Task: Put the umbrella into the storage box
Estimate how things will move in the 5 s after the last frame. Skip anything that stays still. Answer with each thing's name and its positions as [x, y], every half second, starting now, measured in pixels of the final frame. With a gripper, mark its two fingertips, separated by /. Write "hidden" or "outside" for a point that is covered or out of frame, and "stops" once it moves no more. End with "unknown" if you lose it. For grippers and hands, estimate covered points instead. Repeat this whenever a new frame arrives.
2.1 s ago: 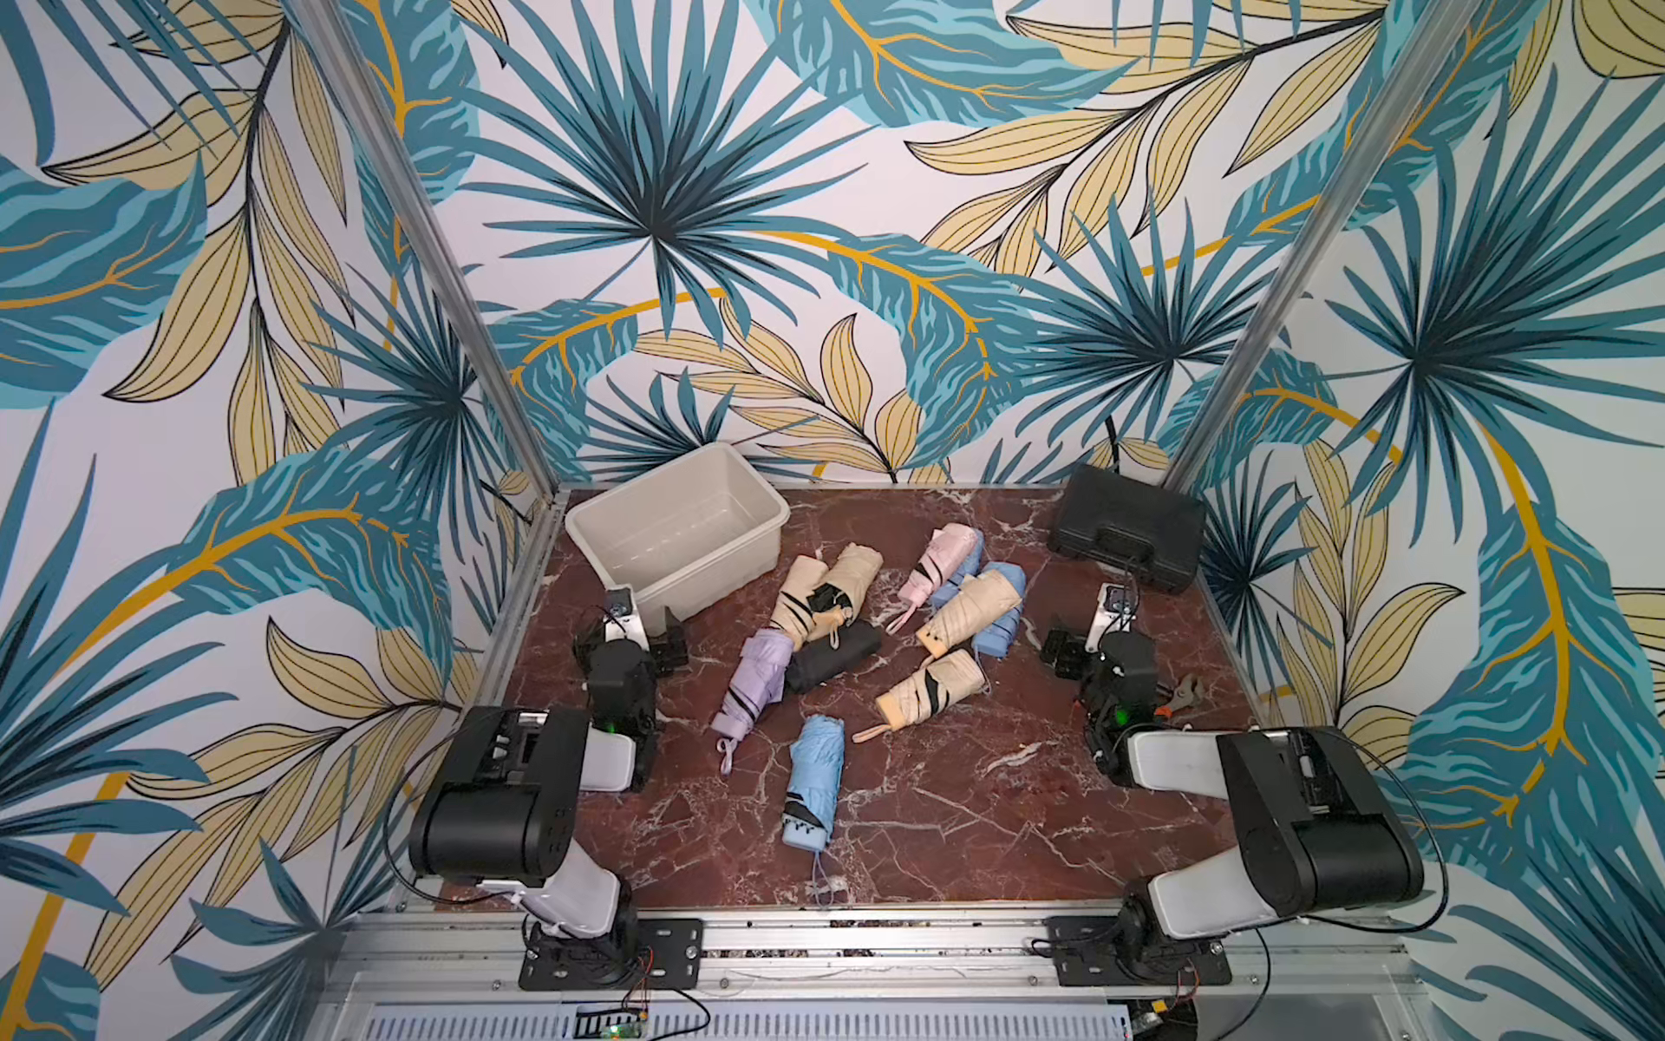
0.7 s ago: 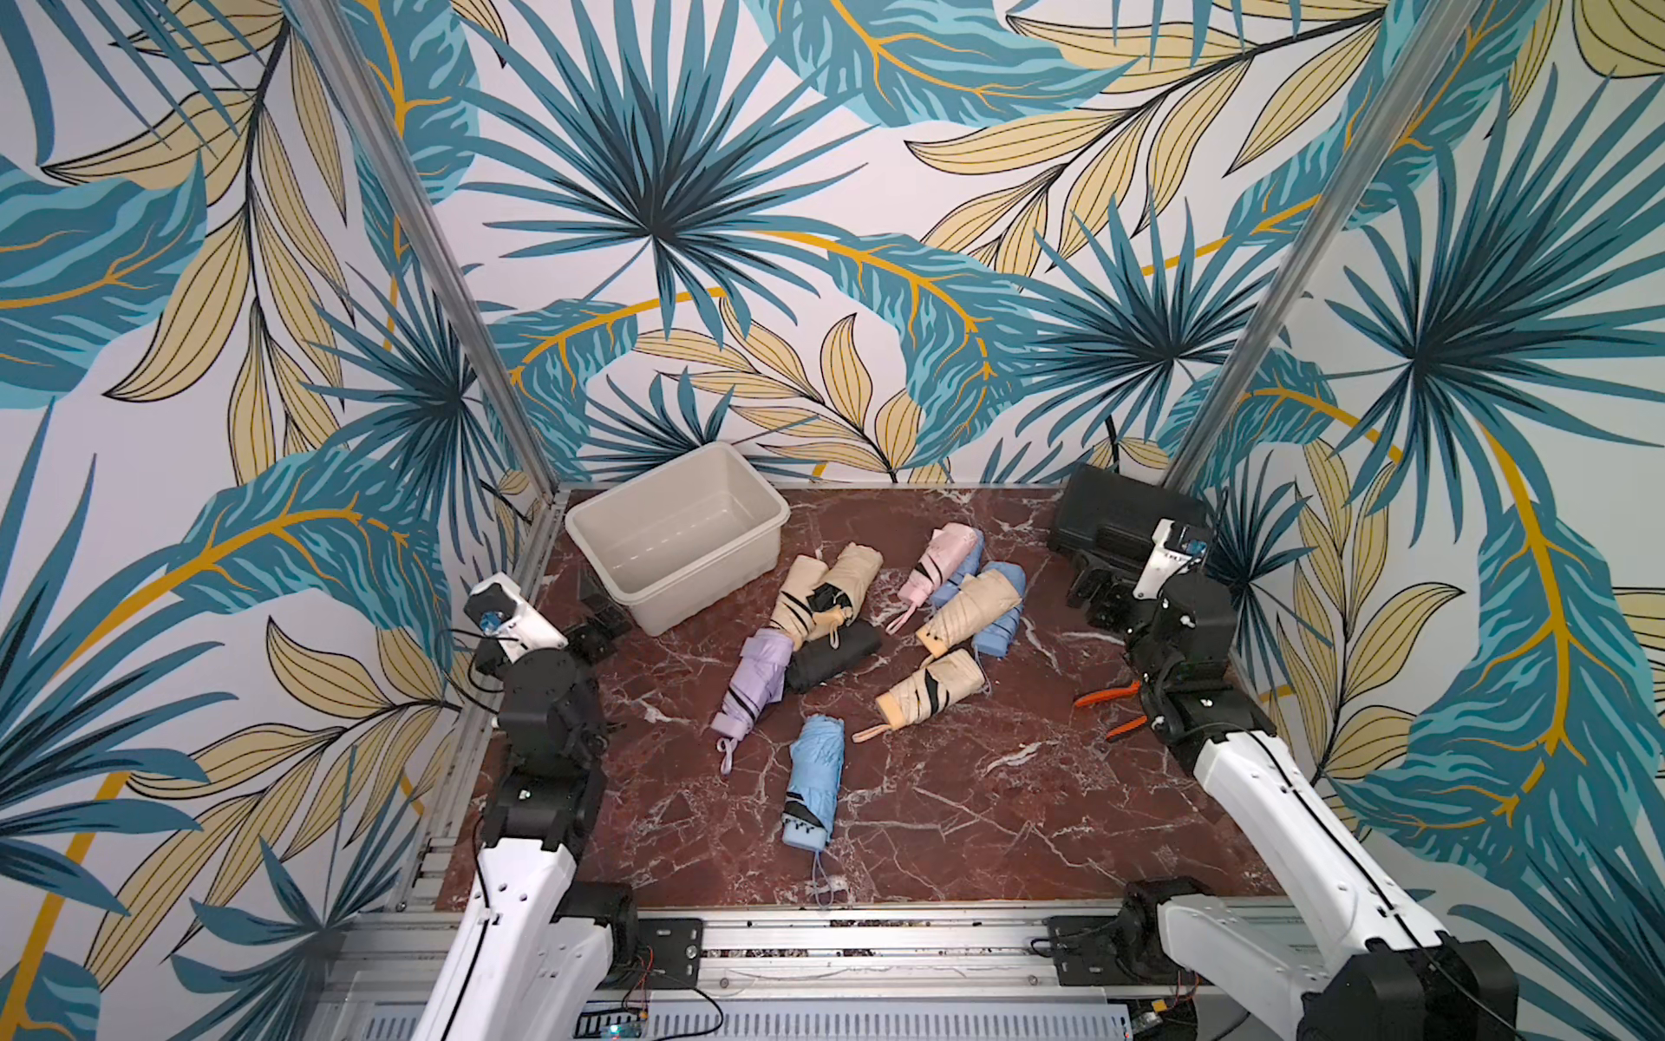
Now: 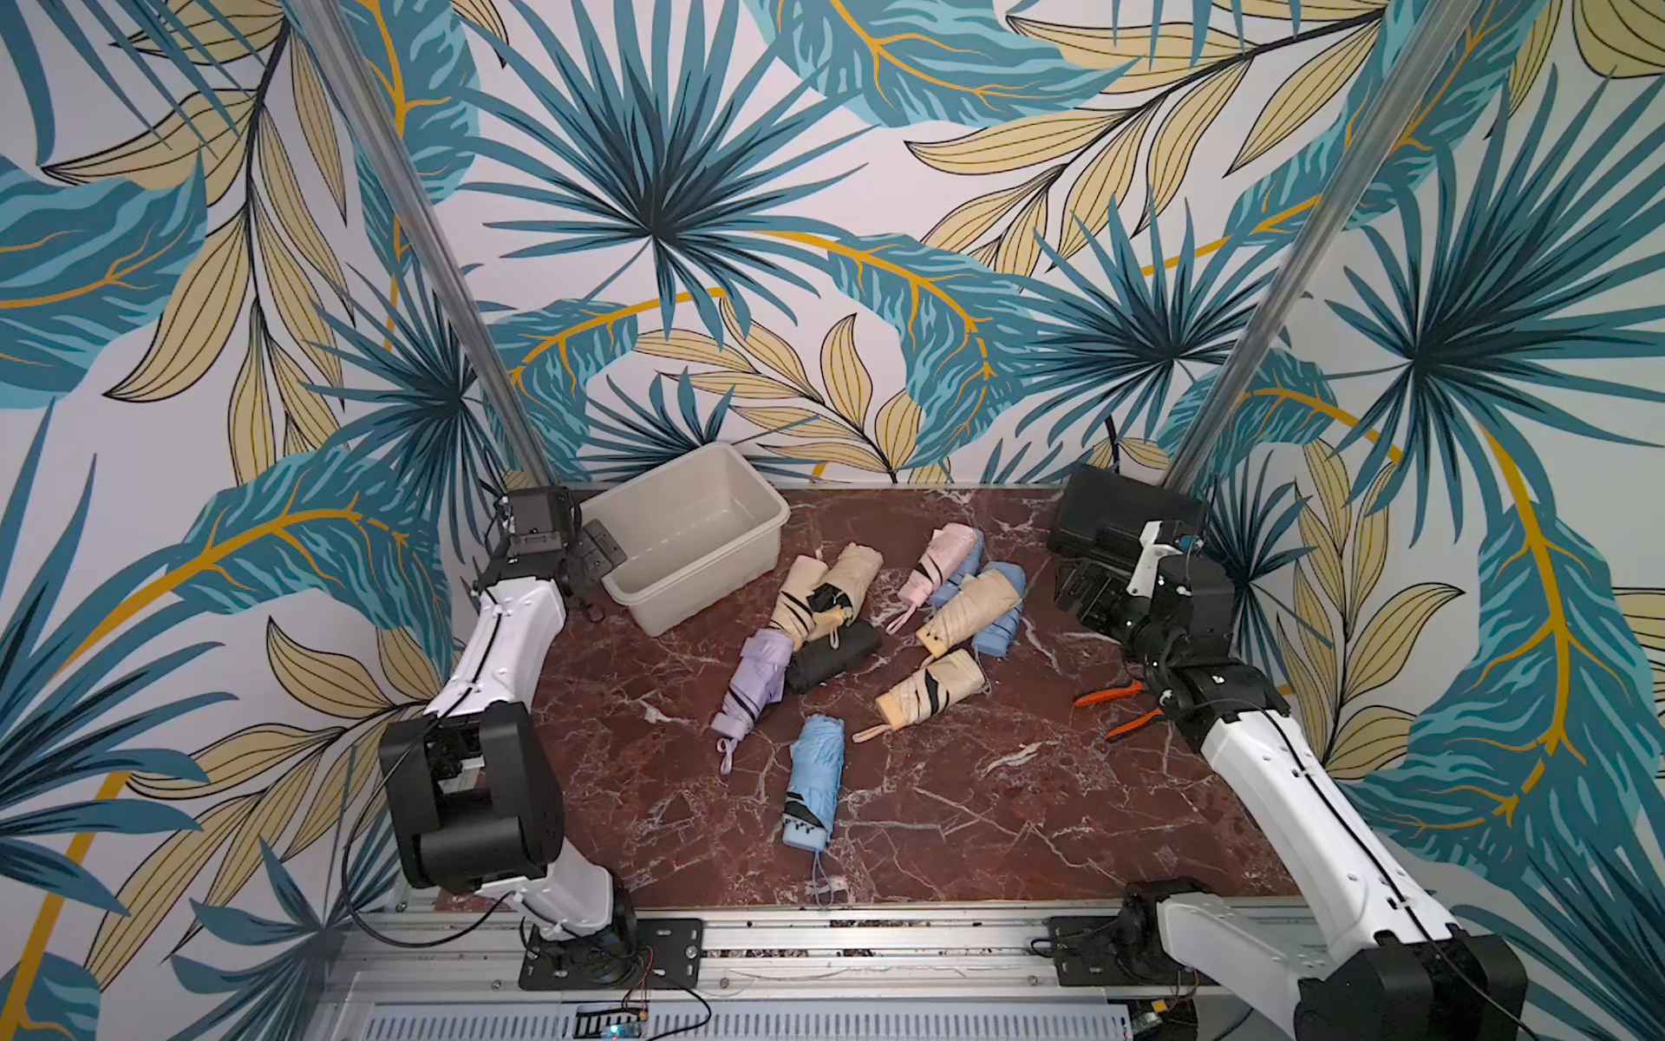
beige storage box: [676, 536] [679, 538] [677, 558] [696, 587] [741, 612] stops
lilac folded umbrella: [752, 684] [752, 684] [752, 684] [763, 691] [806, 726] stops
black folded umbrella: [832, 653] [832, 653] [832, 653] [843, 664] [889, 695] stops
beige umbrella with black strap: [929, 690] [929, 690] [929, 690] [929, 690] [962, 704] stops
tan folded umbrella: [840, 591] [840, 591] [840, 591] [849, 591] [880, 593] stops
beige folded umbrella: [796, 601] [796, 601] [796, 601] [809, 610] [855, 637] stops
left gripper: [593, 523]/[619, 560] [595, 538]/[613, 570] [596, 563]/[609, 589] [609, 588]/[617, 612] [651, 606]/[655, 629] [652, 607]/[664, 635] [641, 604]/[666, 637] [629, 606]/[657, 642] stops
right gripper: [1059, 596]/[1087, 565] [1059, 594]/[1087, 560] [1064, 598]/[1090, 562] [1051, 609]/[1077, 577] [978, 616]/[1008, 641] [918, 675]/[954, 714] [865, 747]/[908, 786] [818, 779]/[862, 821] [805, 786]/[849, 827] stops

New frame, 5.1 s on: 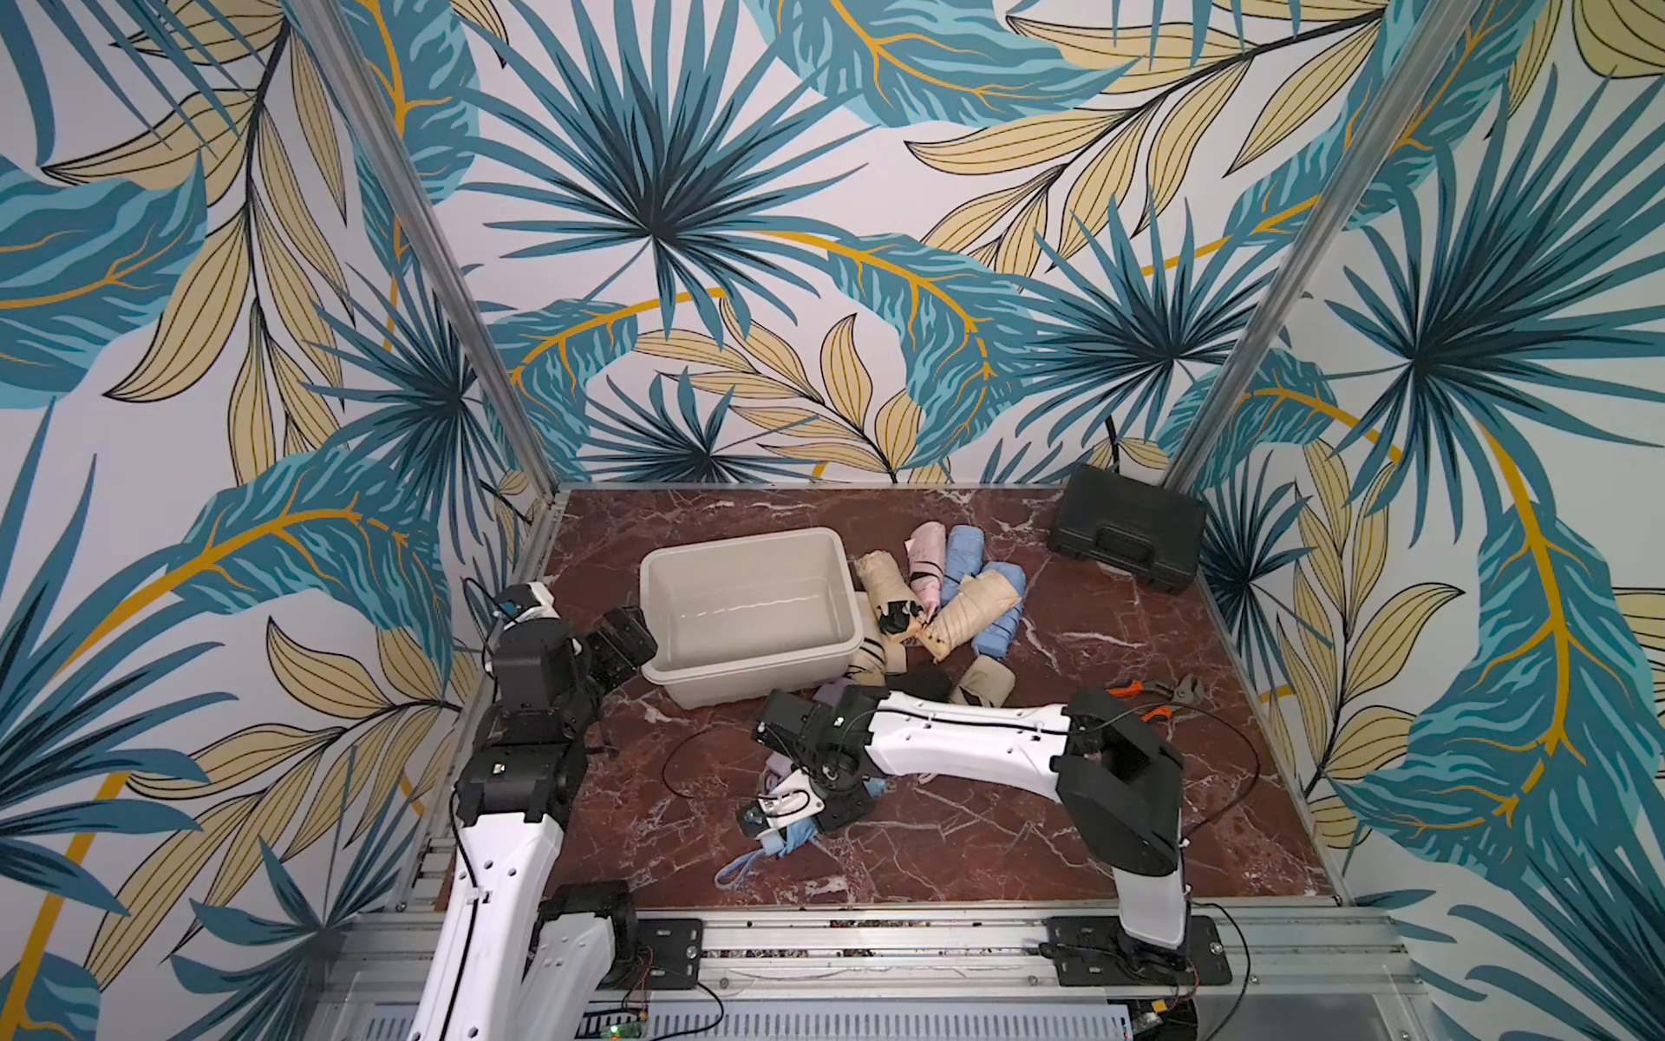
light blue folded umbrella: [820, 804] [788, 764] [761, 705] [741, 613] [720, 593] [699, 615] [692, 633] stops
left gripper: [627, 606]/[656, 645] [630, 602]/[656, 641] [634, 600]/[656, 638] [638, 604]/[659, 641] [641, 606]/[662, 644] [642, 609]/[663, 645] [664, 620]/[695, 644] [695, 641]/[743, 640] [747, 679]/[807, 655] [793, 701]/[848, 694] [820, 716]/[870, 728]
right gripper: [807, 786]/[838, 822] [788, 748]/[810, 786] [761, 694]/[781, 729] [722, 607]/[752, 632] [700, 591]/[735, 608] [680, 620]/[717, 631] [717, 605]/[761, 632] [803, 584]/[833, 630] [897, 602]/[919, 649] [929, 608]/[948, 656] [940, 610]/[957, 658]

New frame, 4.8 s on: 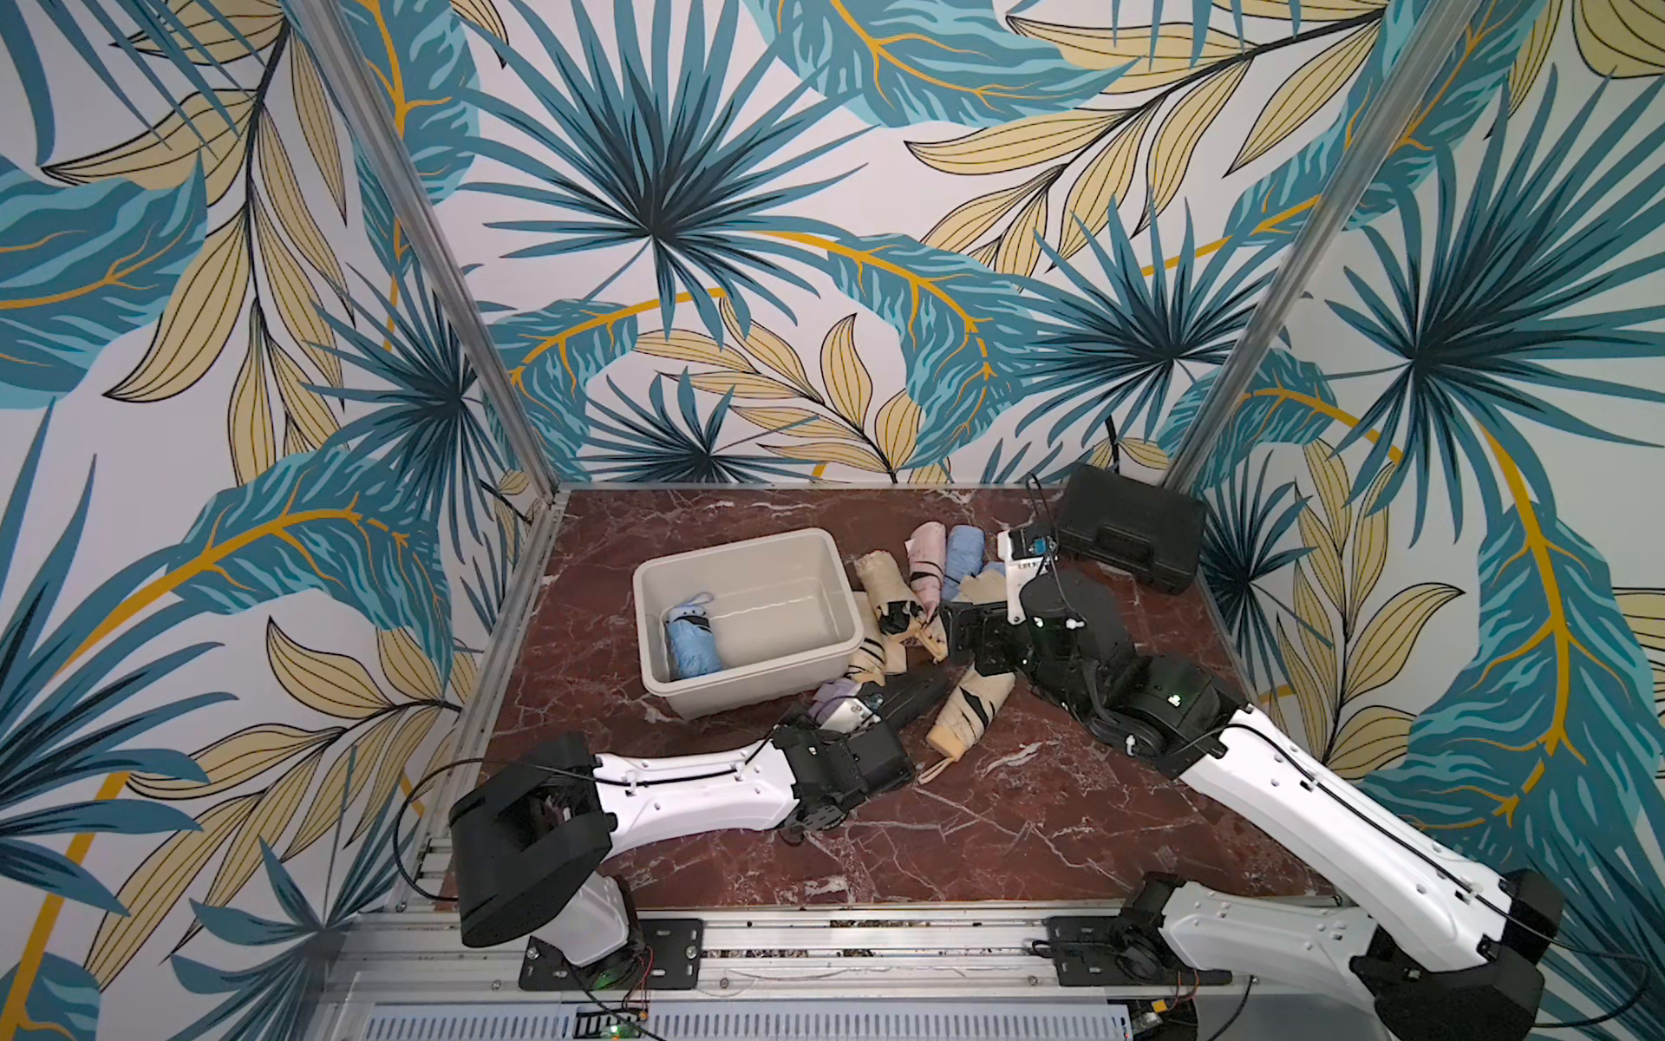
lilac folded umbrella: [817, 734] [814, 731] [814, 729] [812, 723] [817, 714] [824, 697] [838, 702] [855, 709] [863, 711] stops
left gripper: [822, 713]/[871, 723] [814, 721]/[866, 737] [804, 721]/[851, 739] [799, 716]/[838, 737] [798, 717]/[834, 736] [800, 710]/[833, 727] [823, 708]/[845, 732] [847, 704]/[862, 730] [854, 701]/[866, 726] [851, 698]/[860, 723] [849, 695]/[854, 719]
right gripper: [939, 609]/[957, 658] [942, 612]/[957, 658] [942, 612]/[957, 658] [942, 612]/[957, 658] [947, 630]/[970, 679] [954, 658]/[989, 709] [947, 645]/[947, 732] [909, 658]/[919, 741] [887, 668]/[905, 742] [879, 671]/[896, 737] [871, 673]/[886, 732]

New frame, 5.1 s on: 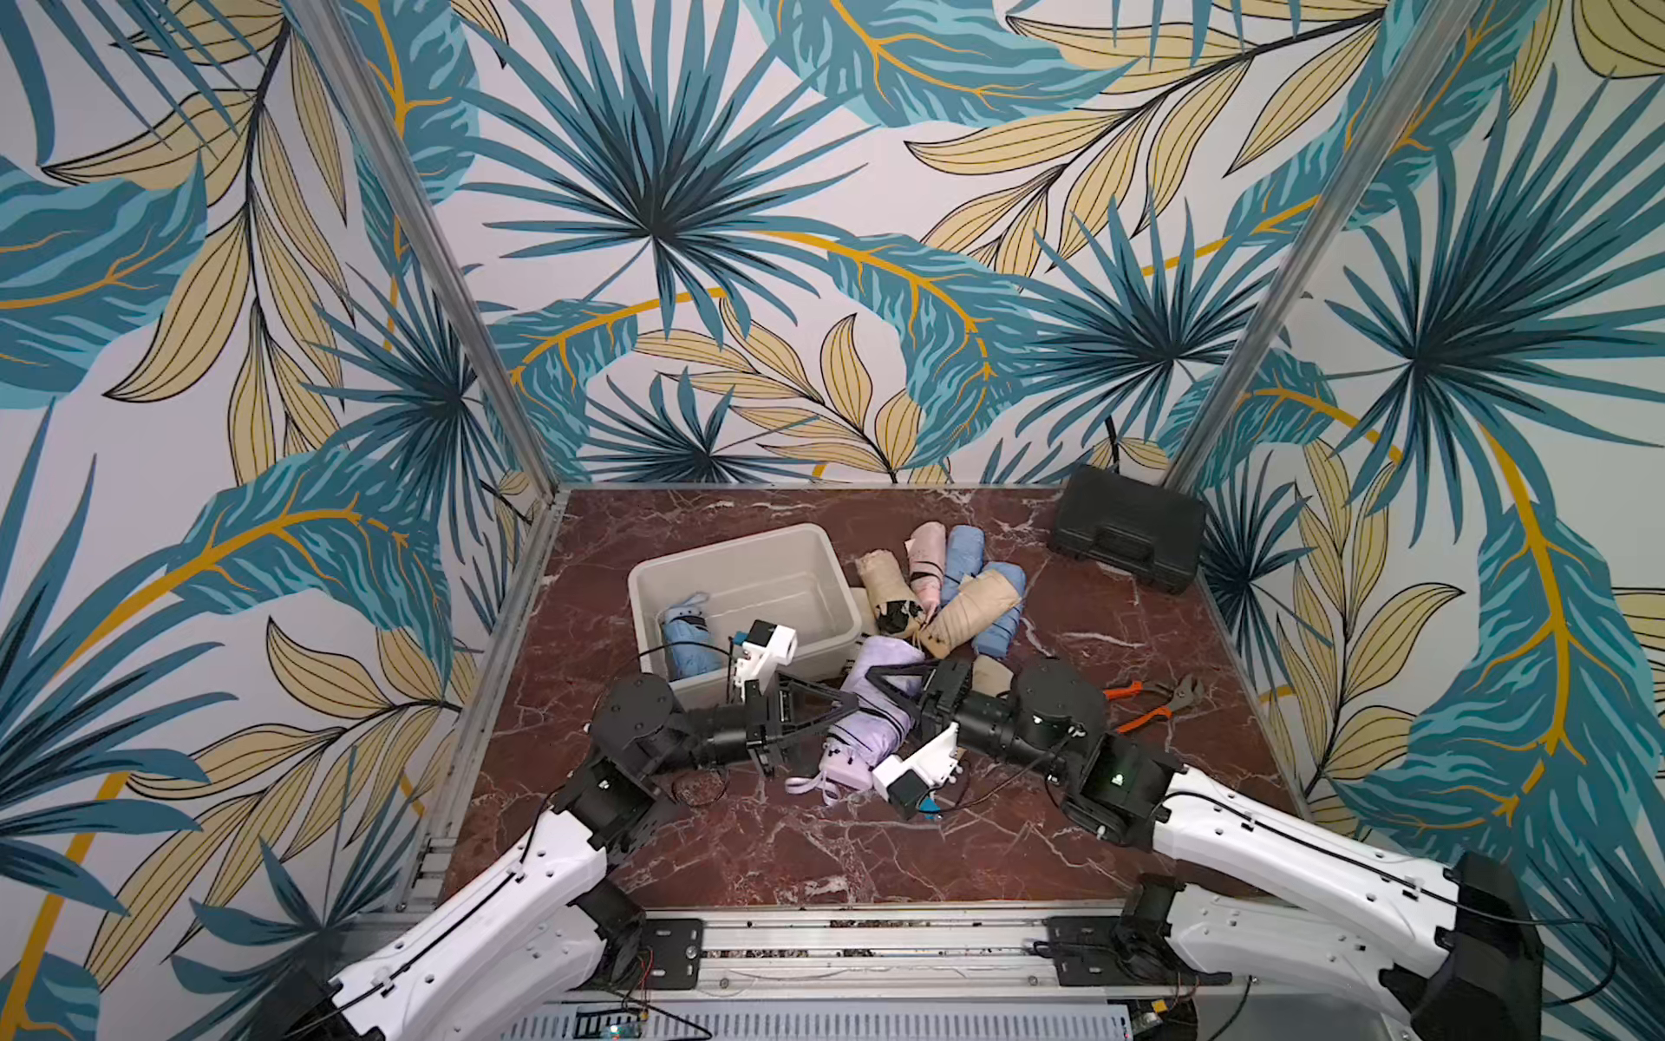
lilac folded umbrella: [871, 713] [846, 663] [821, 613] [790, 575] [740, 591] [733, 610] [734, 632] stops
left gripper: [848, 695]/[853, 718] [776, 667]/[787, 695] [703, 639]/[721, 672] [648, 617]/[672, 654] [661, 619]/[684, 659] [663, 620]/[687, 662] [669, 620]/[691, 665] [699, 626]/[728, 661] [757, 651]/[804, 653] [869, 736]/[913, 734] [929, 707]/[983, 694]
right gripper: [869, 674]/[884, 731] [840, 648]/[864, 690] [811, 622]/[844, 650] [778, 602]/[816, 617] [730, 609]/[764, 621] [725, 627]/[761, 635] [722, 629]/[767, 639] [757, 611]/[801, 637] [840, 609]/[879, 656] [959, 639]/[988, 692] [1034, 664]/[1055, 714]

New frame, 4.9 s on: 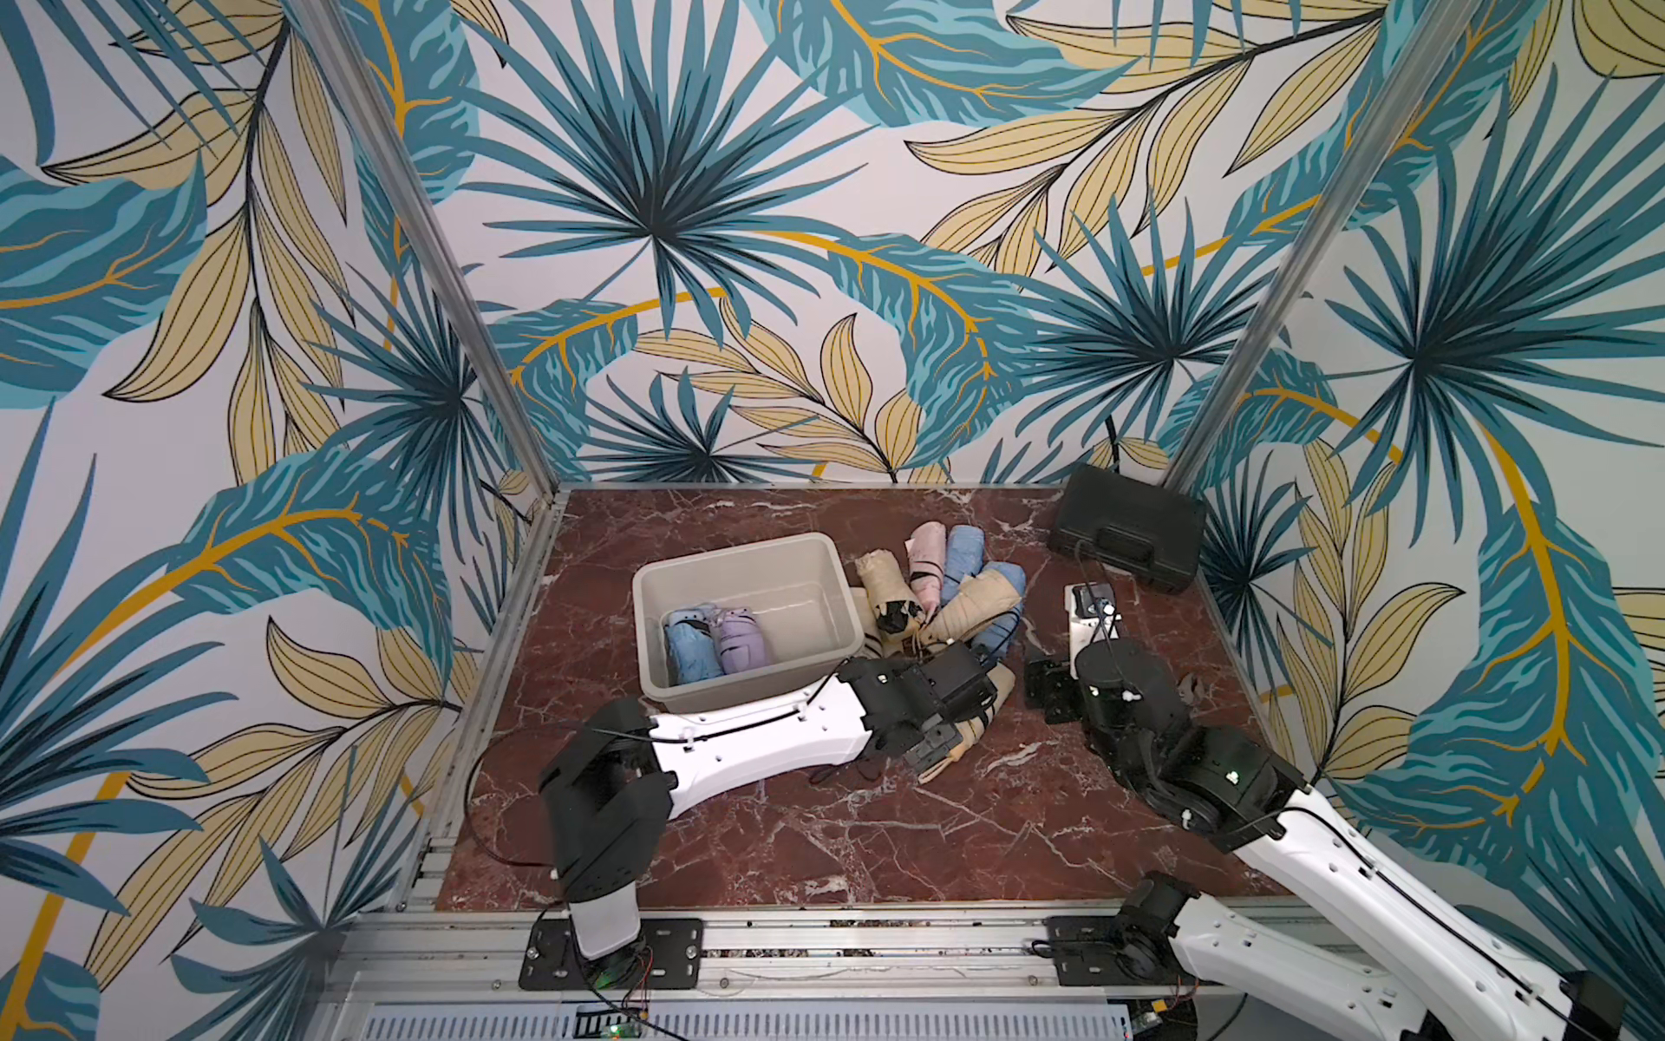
black folded umbrella: [887, 713] [887, 713] [888, 715] [889, 739] [882, 783] stops
left gripper: [934, 713]/[986, 692] [911, 682]/[970, 703] [892, 686]/[941, 712] [881, 718]/[917, 746] [871, 763]/[900, 796] [825, 773]/[861, 791] [731, 671]/[786, 645] [672, 619]/[713, 599] [648, 599]/[684, 580] stops
right gripper: [1028, 664]/[1048, 713] [1061, 664]/[1080, 718] [1072, 664]/[1090, 721] [1069, 663]/[1087, 719] [1061, 661]/[1080, 713] [1048, 640]/[1069, 690] [965, 614]/[994, 669] [932, 705]/[962, 747] [890, 773]/[926, 804] [874, 778]/[905, 820] [869, 778]/[898, 820]

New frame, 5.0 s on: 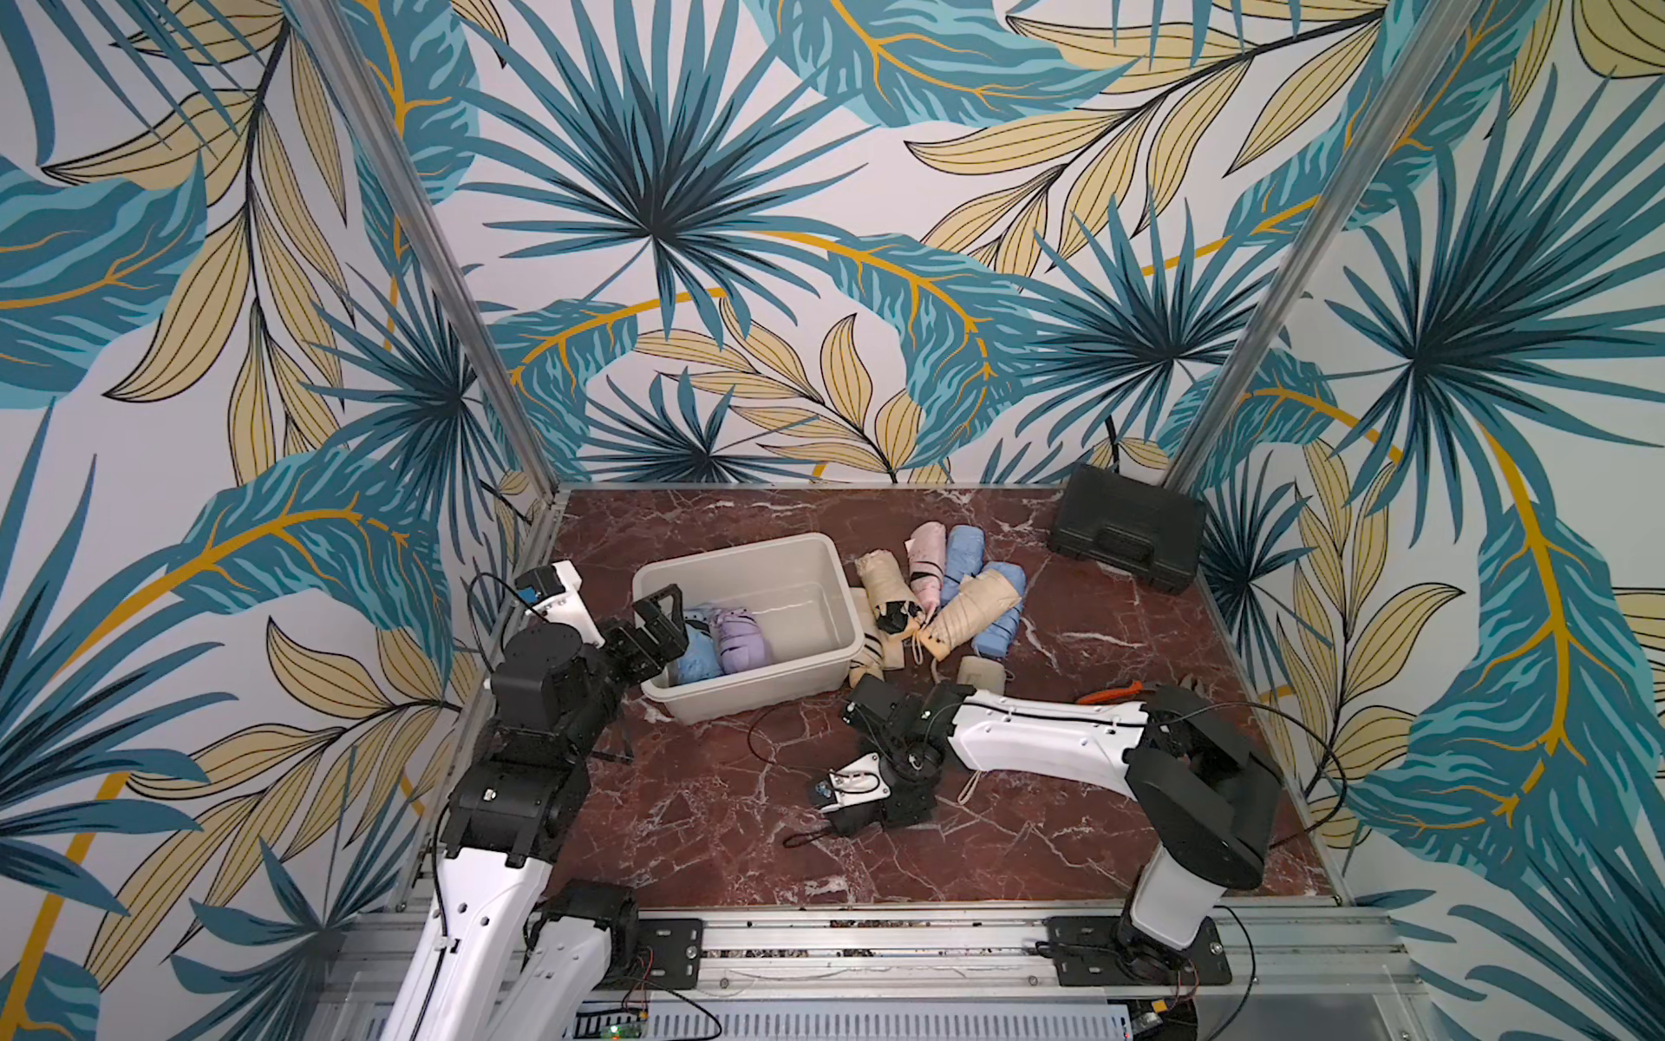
black folded umbrella: [879, 791] [887, 791] [853, 729] [770, 606] [762, 596] [773, 609] [777, 622] [782, 627] stops
left gripper: [643, 604]/[679, 588] [640, 606]/[676, 593] [632, 612]/[661, 606] [640, 630]/[663, 666] [645, 638]/[663, 679] [648, 640]/[663, 679] [643, 634]/[659, 673] [647, 632]/[660, 676] [623, 618]/[644, 662] [627, 606]/[647, 653] [645, 591]/[658, 648]
right gripper: [869, 778]/[898, 820] [874, 776]/[898, 815] [848, 713]/[858, 752] [760, 612]/[794, 635] [749, 601]/[786, 614] [754, 617]/[791, 625] [761, 625]/[797, 631] [766, 629]/[803, 634] [767, 628]/[812, 639] [761, 603]/[813, 628] [781, 570]/[812, 617]

